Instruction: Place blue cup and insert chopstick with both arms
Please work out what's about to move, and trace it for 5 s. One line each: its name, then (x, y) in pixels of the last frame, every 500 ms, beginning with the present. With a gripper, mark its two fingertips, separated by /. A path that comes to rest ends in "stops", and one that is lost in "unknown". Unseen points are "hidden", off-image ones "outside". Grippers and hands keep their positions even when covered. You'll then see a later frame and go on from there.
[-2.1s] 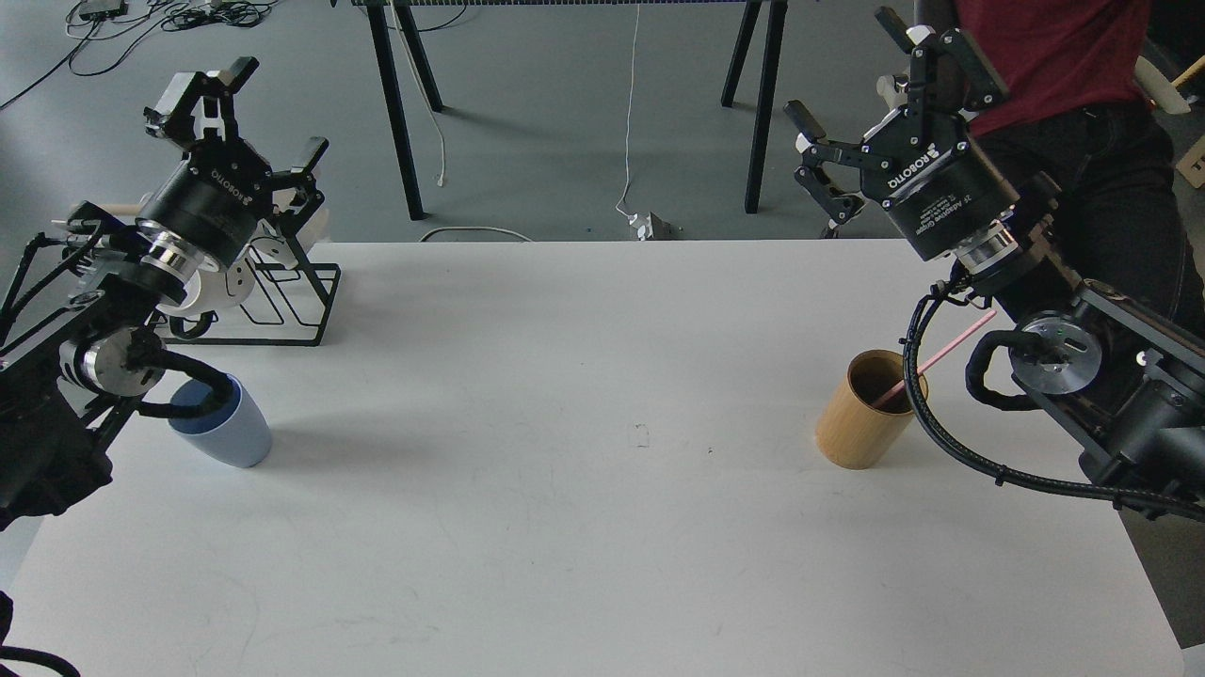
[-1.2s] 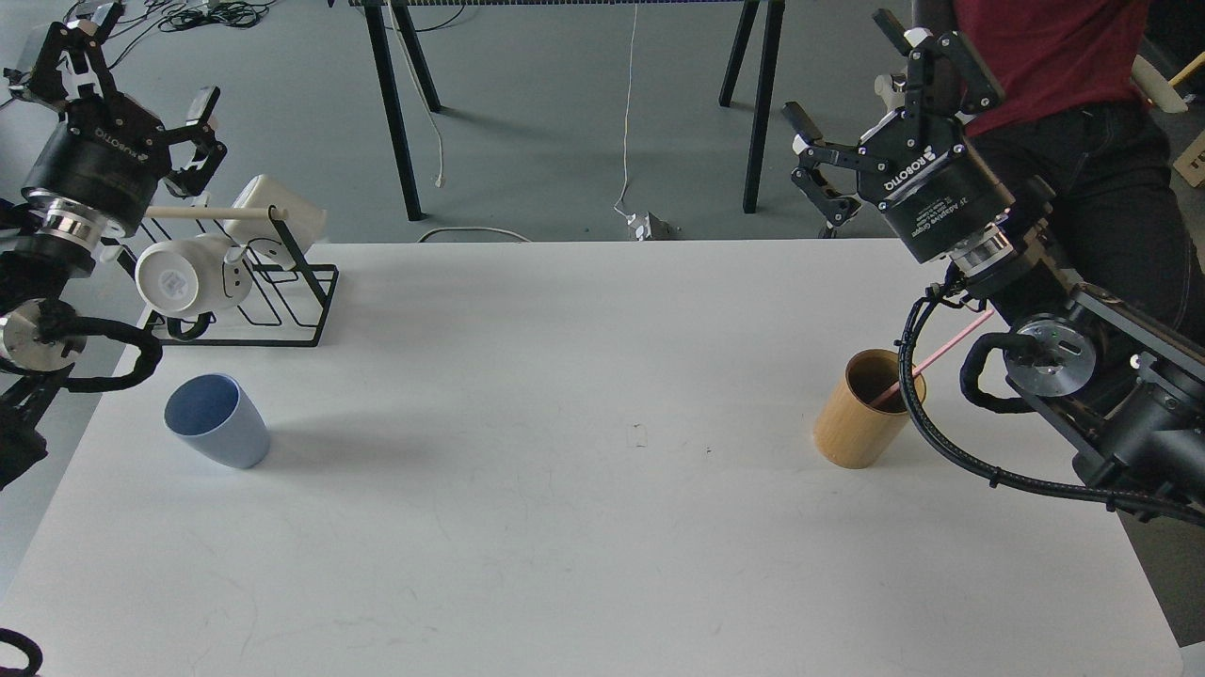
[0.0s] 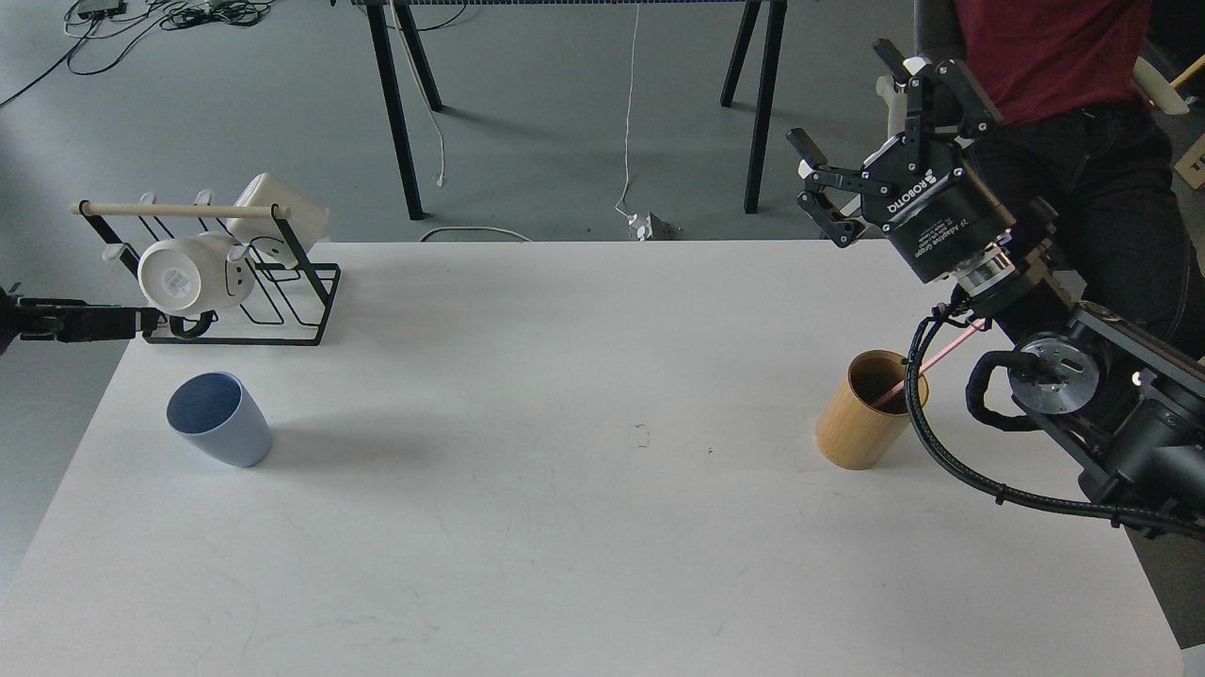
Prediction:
blue cup: (218, 419) (218, 419) (218, 420) (225, 416) (294, 389) (495, 368) (569, 390) (589, 396) (586, 401) stops
robot's left gripper: (142, 323)/(66, 316) (189, 377)/(118, 367) (187, 406)/(142, 401) (177, 402)/(177, 402) (249, 362)/(249, 362) (489, 354)/(489, 354) (544, 362)/(544, 362) (568, 368)/(567, 367) (568, 377)/(562, 373) (573, 377)/(545, 358) (570, 246)/(524, 260)
robot's right gripper: (874, 47)/(794, 128) (884, 56)/(805, 135) (884, 68)/(806, 146) (887, 77)/(810, 154) (905, 65)/(824, 142) outside/(938, 70) (1031, 9)/(933, 82) (1032, 10)/(934, 82) (1032, 12)/(935, 84) (1032, 11)/(935, 84) outside/(998, 33)

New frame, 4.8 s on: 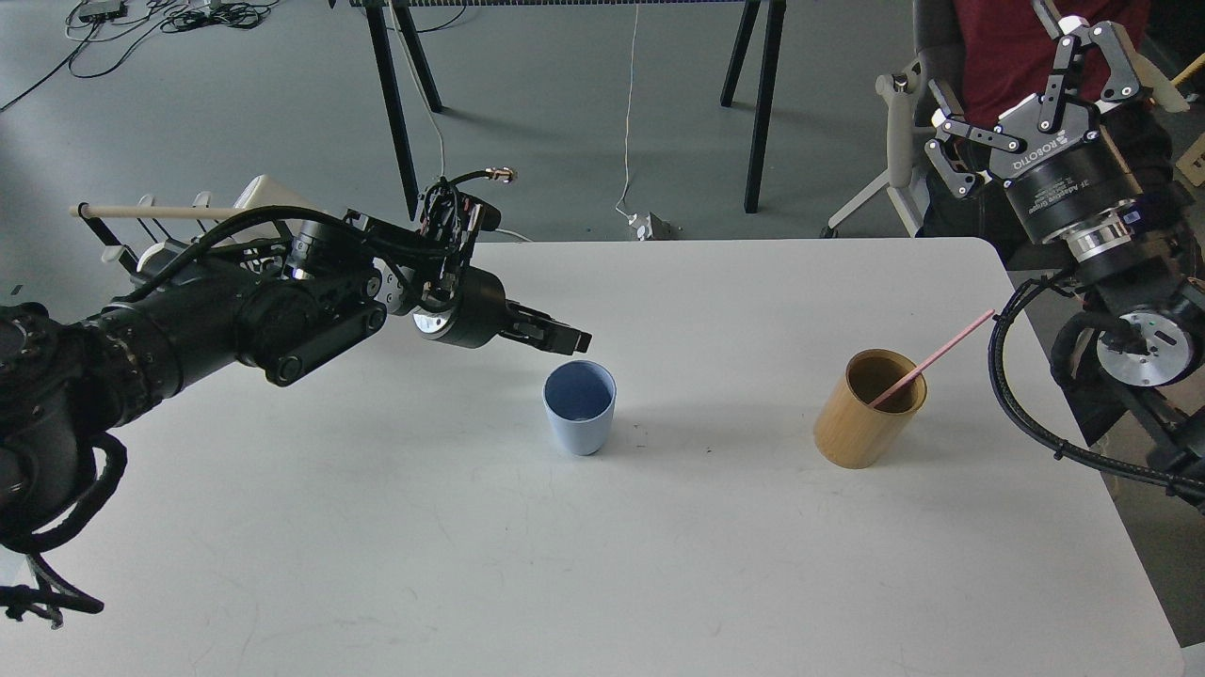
pink chopstick: (915, 372) (915, 372) (915, 372) (915, 372) (915, 372) (907, 368) (925, 339) (962, 290) (943, 169) (744, 152) (599, 250)
robot's left gripper: (584, 335)/(537, 318) (558, 117)/(532, 166) outside outside/(409, 12) outside/(405, 20) outside/(399, 33) outside/(397, 39) outside/(387, 46) (319, 63)/(369, 137) (318, 124)/(365, 193) (318, 131)/(365, 199)
robot's right gripper: outside/(937, 68) outside (1072, 128)/(1109, 151) (981, 279)/(1018, 300) (910, 333)/(932, 343) (913, 334)/(924, 339) (913, 327)/(914, 328) (954, 292)/(954, 292) (1051, 117)/(1051, 117) (715, 92)/(715, 92) (572, 229)/(572, 229)

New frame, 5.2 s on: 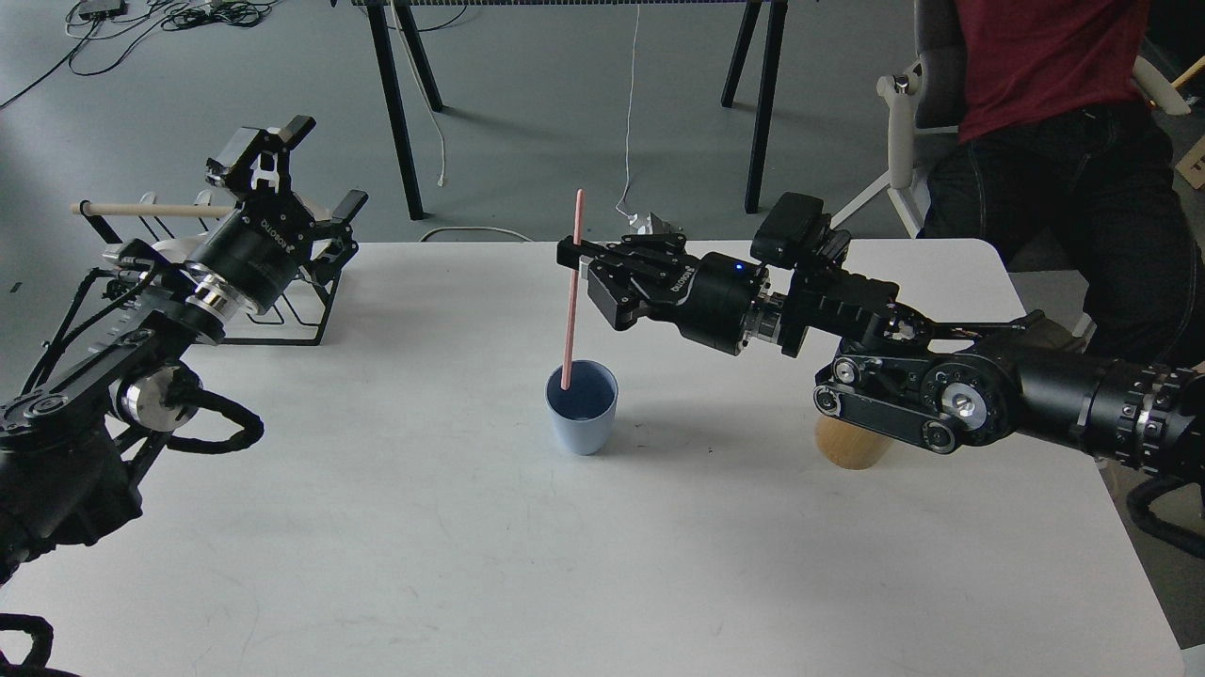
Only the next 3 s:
pink chopstick: (572, 290) (576, 322) (571, 364) stops
robot's left gripper: (317, 130)/(364, 198) (318, 131)/(365, 199) (317, 131)/(364, 199) (317, 127)/(365, 195) (298, 68)/(353, 141) (293, 17)/(354, 96) (275, 8)/(339, 87)
robot's right gripper: (560, 254)/(560, 254) (568, 294)/(568, 294) (548, 315)/(574, 292) (542, 235)/(593, 205) outside outside/(892, 60) (973, 5)/(871, 82)

